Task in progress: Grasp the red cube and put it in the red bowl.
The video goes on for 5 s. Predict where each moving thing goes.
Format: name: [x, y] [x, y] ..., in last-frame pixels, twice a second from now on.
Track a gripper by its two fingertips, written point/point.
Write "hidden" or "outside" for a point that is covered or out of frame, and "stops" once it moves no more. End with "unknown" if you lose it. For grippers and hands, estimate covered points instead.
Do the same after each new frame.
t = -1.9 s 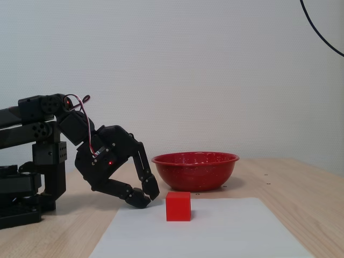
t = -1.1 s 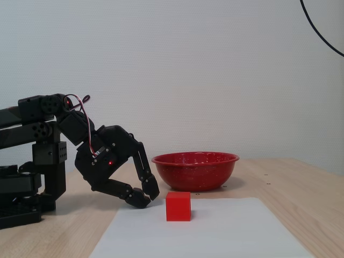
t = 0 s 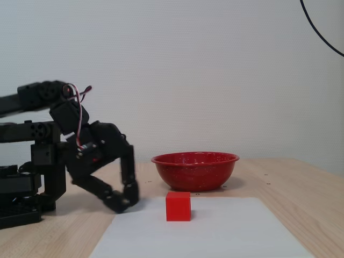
red cube: [178, 206] [178, 206] [178, 206] [178, 206] [178, 206] [178, 206] [178, 206] [178, 206] [178, 206] [178, 206] [186, 202]
black gripper: [123, 211]/[131, 206] [113, 187]/[121, 184] [119, 187]/[139, 182] [125, 188]/[160, 180] [131, 190]/[180, 179] [145, 195]/[200, 185] [156, 199]/[216, 190] [153, 206]/[212, 200] [153, 212]/[210, 209] [159, 216]/[209, 213] [171, 212]/[201, 211]

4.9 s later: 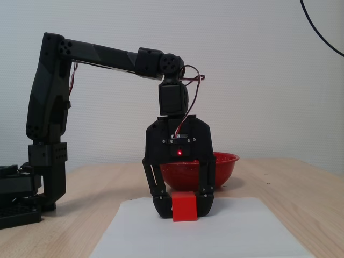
red cube: [184, 206] [191, 184] [195, 159] [193, 137] [190, 129] hidden hidden hidden hidden hidden hidden
black gripper: [169, 217]/[200, 216] [176, 194]/[207, 191] [182, 170]/[210, 164] [182, 148]/[206, 140] [182, 141]/[201, 133] [184, 144]/[198, 139] [186, 147]/[195, 144] [184, 144]/[190, 141] [176, 130]/[182, 126] [172, 137]/[179, 132] [171, 158]/[178, 151]

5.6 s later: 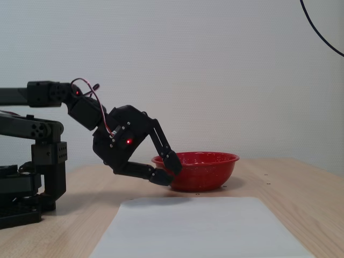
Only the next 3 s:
black gripper: [170, 183]/[177, 175] [162, 191]/[169, 184] [154, 199]/[160, 192] [147, 206]/[154, 199] stops

